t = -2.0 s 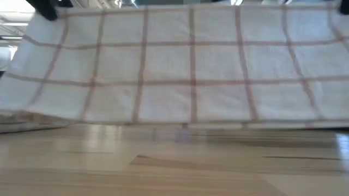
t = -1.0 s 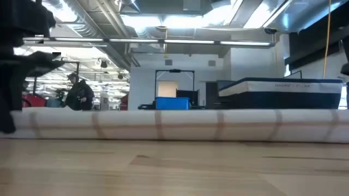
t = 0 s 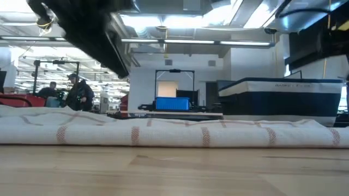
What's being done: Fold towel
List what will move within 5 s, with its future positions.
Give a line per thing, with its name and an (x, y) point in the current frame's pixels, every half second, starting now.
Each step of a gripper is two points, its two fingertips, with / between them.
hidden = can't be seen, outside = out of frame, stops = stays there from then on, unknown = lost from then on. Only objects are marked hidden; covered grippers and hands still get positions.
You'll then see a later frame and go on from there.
red checked towel: (177, 132) (177, 132) (177, 132) (177, 132) (177, 132) (177, 132) (177, 129) (177, 124) (183, 124) (189, 123) (190, 119)
robot's left gripper: (127, 75)/(123, 72) (167, 120)/(167, 121) (168, 121)/(168, 123) (168, 120)/(168, 123) (174, 116)/(174, 118) (197, 102)/(199, 102) (247, 129)/(255, 131) (247, 137)/(255, 139) (180, 117)/(179, 119) (191, 131)/(194, 132) (206, 97)/(211, 95)
robot's right gripper: outside outside outside (346, 132)/outside (327, 135)/(341, 149) (318, 136)/(318, 137) (309, 125)/(309, 126) (259, 66)/(260, 67) (252, 68)/(252, 69) (239, 58)/(240, 59) (215, 47)/(215, 48)

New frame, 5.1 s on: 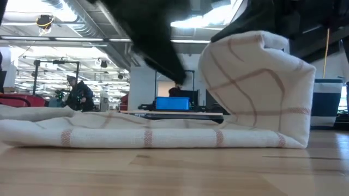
red checked towel: (190, 119) (189, 117) (172, 120) (156, 124) (146, 126) (144, 126) (141, 126) (142, 127) (143, 127) (142, 127) (140, 125)
robot's left gripper: (189, 84)/(191, 80) (85, 132)/(80, 133) (95, 130)/(93, 131) (95, 130)/(92, 131) (94, 130)/(92, 131) (62, 101)/(54, 98) (89, 63)/(86, 56) (105, 108)/(101, 110) (99, 122)/(96, 127) (109, 105)/(109, 108) (101, 115)/(99, 118)
robot's right gripper: (213, 43)/(213, 44) (205, 36)/(205, 38) (144, 49)/(145, 51) (118, 80)/(119, 82) (114, 96)/(115, 98) (110, 90)/(119, 103) (90, 50)/(105, 75) (142, 74)/(149, 86) (224, 139)/(218, 136) (216, 100)/(214, 105) (205, 126)/(210, 126)

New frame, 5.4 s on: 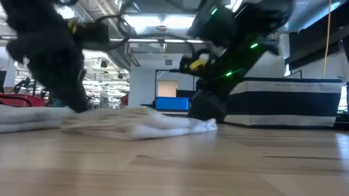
white folded towel: (26, 119) (26, 119) (26, 119) (26, 119) (26, 119) (26, 119) (26, 119) (25, 120) (25, 120) (49, 123) (84, 130)
robot's left gripper: (87, 117)/(86, 118) (140, 92)/(139, 91) (146, 125)/(145, 128) (138, 122)/(139, 126) (135, 93)/(135, 94) (73, 88)/(69, 84) (51, 111)/(43, 107) (40, 126)/(30, 120) (32, 126)/(31, 125) (80, 128)/(79, 126) (149, 109)/(149, 101)
robot's right gripper: (188, 127)/(190, 120) (193, 72)/(194, 72) (233, 63)/(234, 63) (240, 67)/(242, 68) (234, 63)/(237, 62) (228, 78)/(230, 82) (229, 83)/(230, 86) (229, 83)/(230, 86) (229, 86)/(230, 88) (226, 81)/(227, 85) (222, 78)/(224, 82)

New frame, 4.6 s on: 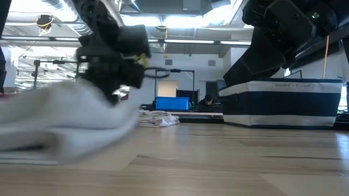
white folded towel: (55, 124) (92, 132) (106, 135) (106, 135) (112, 135) (115, 134) (117, 133) (118, 133) (114, 126) (123, 108) (134, 96)
robot's left gripper: (100, 126)/(99, 125) (150, 108)/(150, 98) (94, 96)/(90, 84) (91, 115)/(89, 103) (88, 128)/(85, 116) (92, 131)/(90, 128) (87, 133)/(86, 133) (90, 131)/(89, 131) (92, 117)/(92, 117) (109, 81)/(109, 81) (122, 64)/(122, 64)
robot's right gripper: (225, 80)/(227, 84) (217, 78)/(220, 83) (183, 86)/(187, 98) (166, 119)/(174, 131) (171, 127)/(178, 137) (174, 126)/(179, 134) (187, 113)/(190, 121) (186, 134)/(188, 143) (181, 116)/(181, 117) (161, 81)/(161, 81) (166, 75)/(167, 75)

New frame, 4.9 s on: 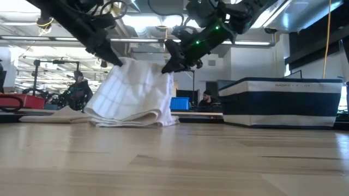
red checked towel: (138, 119) (143, 119) (145, 119) (147, 119) stops
white folded towel: (133, 96) (142, 99) (146, 92) (149, 99) (151, 105) stops
pink folded cloth: (63, 117) (63, 117) (63, 117) (63, 117) (63, 117) (63, 117) (63, 117) (70, 118) (60, 120) (53, 121) (53, 121)
robot's left gripper: (120, 65)/(120, 65) (128, 72)/(128, 72) (130, 68)/(130, 68) (133, 85)/(133, 85) (133, 93)/(136, 94) (111, 86)/(114, 87) (72, 111)/(77, 112) (69, 124)/(74, 124) (73, 119)/(78, 112) (122, 25)/(118, 7) (145, 25)/(136, 10)
robot's right gripper: (163, 74)/(165, 74) (170, 77)/(171, 77) (171, 70)/(172, 71) (176, 87)/(177, 88) (178, 97)/(183, 97) (178, 82)/(184, 83) (173, 84)/(176, 87) (191, 90)/(190, 95) (198, 94)/(198, 95) stops

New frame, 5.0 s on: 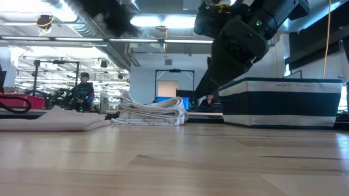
pink folded cloth: (53, 121) (53, 121) (60, 122) (67, 122) (75, 123) (87, 123) (89, 121) (88, 122) (91, 123) (98, 124) (99, 124)
robot's left gripper: (145, 25)/(136, 10) (62, 113)/(48, 117) (55, 129)/(45, 138) (60, 133)/(59, 134) (88, 131)/(88, 131) (98, 123)/(98, 123) (98, 120)/(98, 120) (100, 121)/(98, 121) (56, 120)/(40, 116) (68, 142)/(59, 148) (67, 142)/(66, 143)
robot's right gripper: (196, 96)/(196, 96) (198, 98)/(198, 97) (198, 98)/(198, 97) (198, 97)/(198, 97) (188, 84)/(186, 85) (142, 114)/(135, 93) (123, 130)/(118, 107) (120, 125)/(119, 124) (125, 134)/(125, 133) (129, 136)/(129, 136) (132, 141)/(132, 140)

